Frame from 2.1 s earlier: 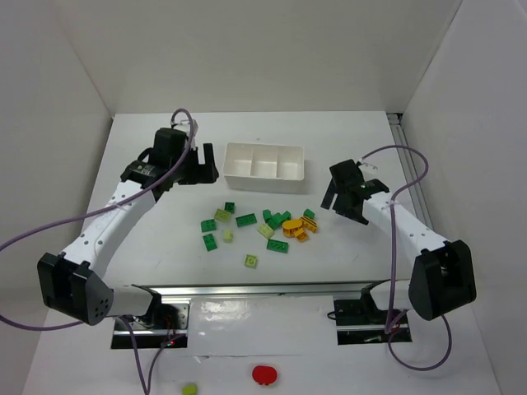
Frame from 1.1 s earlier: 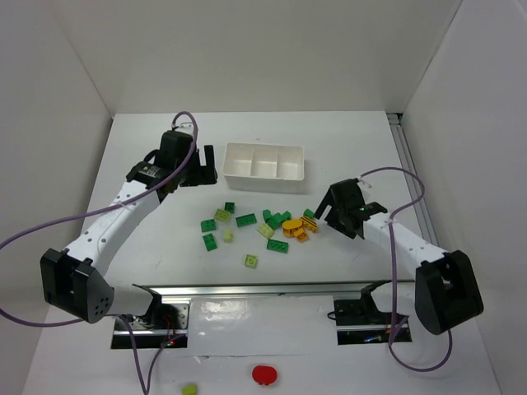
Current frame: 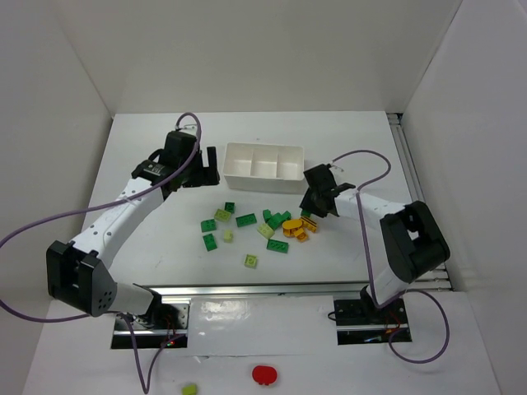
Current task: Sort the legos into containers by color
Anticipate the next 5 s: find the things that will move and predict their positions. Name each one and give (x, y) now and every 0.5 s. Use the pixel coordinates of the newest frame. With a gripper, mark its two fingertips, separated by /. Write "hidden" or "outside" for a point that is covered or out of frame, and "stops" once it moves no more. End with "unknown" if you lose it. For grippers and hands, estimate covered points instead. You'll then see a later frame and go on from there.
small green square brick: (306, 212) (303, 183) (289, 160) hidden (290, 170) (290, 170) (290, 170) (289, 171) (288, 175) stops
green rectangular brick: (209, 242) (209, 242) (209, 242) (209, 242) (214, 230) (224, 207) (249, 174) (283, 161) (288, 167) stops
robot's left gripper: (190, 179)/(217, 177) (192, 179)/(219, 177) (189, 181)/(216, 178) (188, 209)/(211, 205) (199, 240)/(217, 233) (205, 241)/(213, 237) (245, 168)/(253, 167) (284, 153)/(292, 153) (273, 162)/(291, 162) (203, 218)/(230, 215) (195, 229)/(217, 224)
robot's right gripper: (304, 207)/(312, 210) (305, 162)/(313, 166) (283, 153)/(299, 157) (284, 175)/(301, 178) (290, 184)/(310, 187) (293, 185)/(313, 188) (312, 172)/(332, 178) (326, 177)/(346, 186) (326, 179)/(346, 188) (312, 187)/(331, 194) (311, 187)/(331, 193)

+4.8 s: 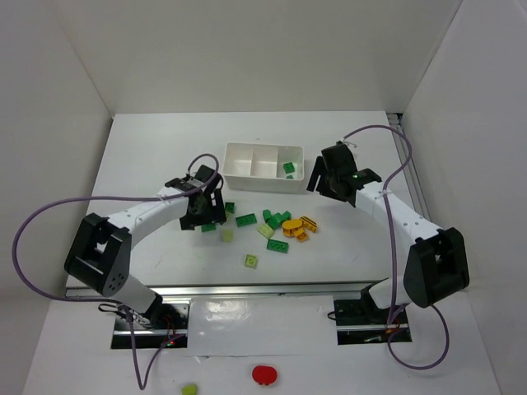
green rectangular brick: (208, 225) (210, 225) (238, 179) (272, 163) (290, 167) stops
lime rectangular brick: (222, 216) (224, 212) (224, 212) (224, 212) (224, 212) (224, 212) (223, 213) (212, 221) (190, 237) stops
robot's left gripper: (195, 228)/(220, 223) (202, 224)/(215, 220) (217, 179)/(228, 177) (275, 148)/(284, 147) (271, 163)/(290, 161) (224, 196)/(247, 201) (225, 198)/(243, 203) (232, 199)/(237, 200) (221, 193)/(246, 197) (220, 213)/(239, 208) (220, 213)/(228, 211)
robot's right gripper: (311, 187)/(331, 193) (311, 188)/(331, 194) (312, 184)/(331, 191) (321, 180)/(342, 187) (329, 182)/(350, 191) (322, 185)/(342, 193) stops

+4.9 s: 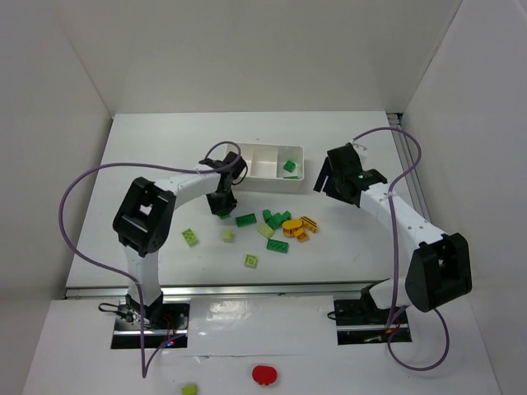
small dark green square brick: (224, 214) hidden hidden (287, 172) stops
long green brick: (246, 220) (246, 220) (246, 220) (246, 220) (246, 220) (246, 215) (250, 198) (289, 154) (287, 172) stops
robot's left gripper: (219, 214)/(227, 211) (255, 168)/(264, 167) (281, 158)/(301, 157) (241, 187)/(264, 194) (229, 213)/(250, 223) (235, 213)/(250, 221) (248, 194)/(254, 196) (288, 150)/(296, 151) (274, 159)/(291, 163) (231, 173)/(249, 175) (222, 173)/(240, 173)
robot's right gripper: (320, 188)/(340, 195) (320, 189)/(340, 196) (326, 189)/(346, 197) (325, 195)/(346, 203) (323, 197)/(343, 205) (323, 197)/(343, 205) (323, 197)/(344, 204) (328, 194)/(348, 202) (321, 196)/(342, 202) (269, 244)/(287, 234) (267, 251)/(281, 237)

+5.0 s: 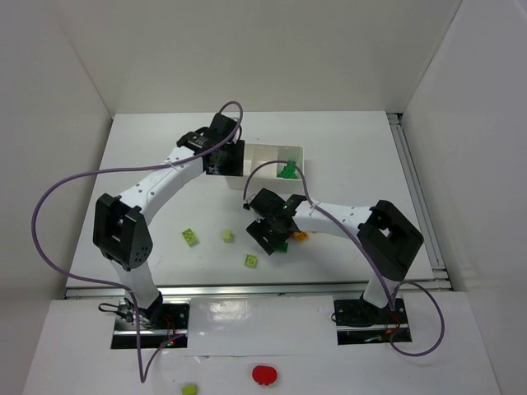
long green brick: (278, 246) (278, 247) (284, 187) (286, 157) (287, 161) (291, 166) (291, 165) (291, 165) hidden hidden (292, 164)
small green rounded brick: hidden hidden (267, 215) (267, 215) (267, 215) (267, 215) (267, 215) hidden hidden (282, 166) hidden
robot's left gripper: (222, 173)/(240, 173) (218, 172)/(236, 171) (214, 163)/(232, 163) (209, 162)/(228, 161) stops
robot's right gripper: (267, 251)/(281, 237) (270, 248)/(277, 242) (267, 204)/(275, 200) (277, 148)/(286, 147) (277, 157)/(298, 157) (267, 193)/(288, 188) (258, 219)/(274, 213) (261, 215)/(267, 213) (281, 165)/(288, 164) (281, 157)/(300, 157) (270, 208)/(284, 204)

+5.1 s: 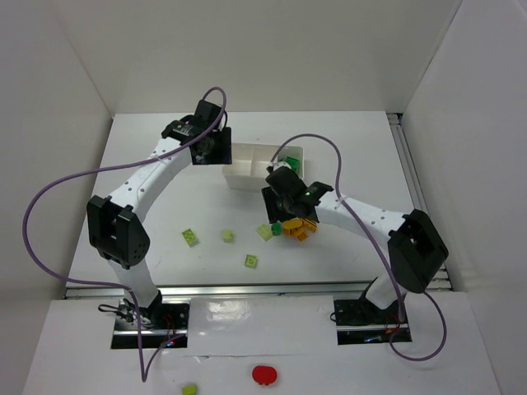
green sloped brick: (276, 227) (277, 228) hidden hidden (284, 160) (286, 160) (287, 161) hidden (287, 163) stops
small green brick: hidden hidden (285, 217) (285, 217) (285, 217) hidden hidden hidden (287, 160) stops
robot's left gripper: (208, 163)/(228, 162) (209, 163)/(228, 162) (209, 163)/(229, 162) (210, 163)/(230, 162) (210, 163)/(230, 162) (210, 161)/(230, 161) (210, 161)/(230, 161) (209, 162)/(229, 161) (184, 192)/(211, 190) (175, 233)/(200, 222) (182, 243)/(196, 234)
robot's right gripper: (269, 217)/(282, 213) (270, 229)/(280, 225) (272, 222)/(277, 221) (290, 149)/(296, 150) (286, 156)/(296, 157) (277, 215)/(299, 211) (282, 219)/(294, 215) (279, 186)/(289, 184) (286, 151)/(298, 151) (283, 149)/(302, 150) (287, 151)/(307, 151)

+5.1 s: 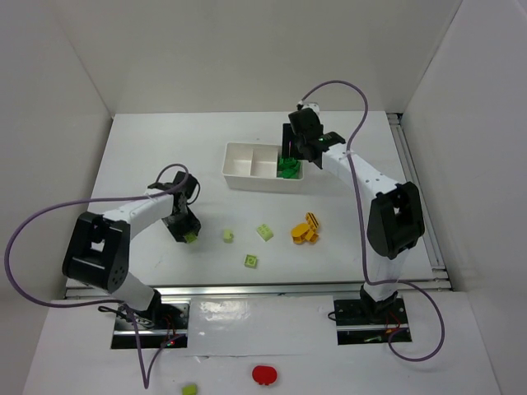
lime rectangular brick: (189, 235) (213, 167) (230, 165) hidden (243, 162) hidden (243, 162) hidden (243, 162) stops
small lime brick: (228, 236) (228, 236) (228, 236) (228, 236) (230, 228) (235, 197) (230, 147) hidden hidden hidden hidden
pale lime rectangular brick: (264, 232) (264, 232) (264, 232) (264, 232) (264, 232) (264, 232) (264, 232) (264, 232) (264, 232) (262, 231) (248, 225)
robot's left gripper: (185, 240)/(194, 234) (206, 172)/(214, 169) (226, 155)/(243, 153) (220, 179)/(242, 178) (218, 233)/(237, 235) (233, 211)/(239, 211) (228, 145)/(234, 145) (228, 164)/(244, 163) (244, 225)/(268, 231) (249, 227)/(267, 230) (228, 219)/(250, 220)
robot's right gripper: (287, 152)/(307, 152) (298, 151)/(318, 153) (303, 196)/(325, 197) (285, 219)/(306, 215) (289, 213)/(311, 210) (289, 211)/(312, 208) (293, 207)/(315, 205) (293, 205)/(315, 203) (294, 202)/(317, 200) stops

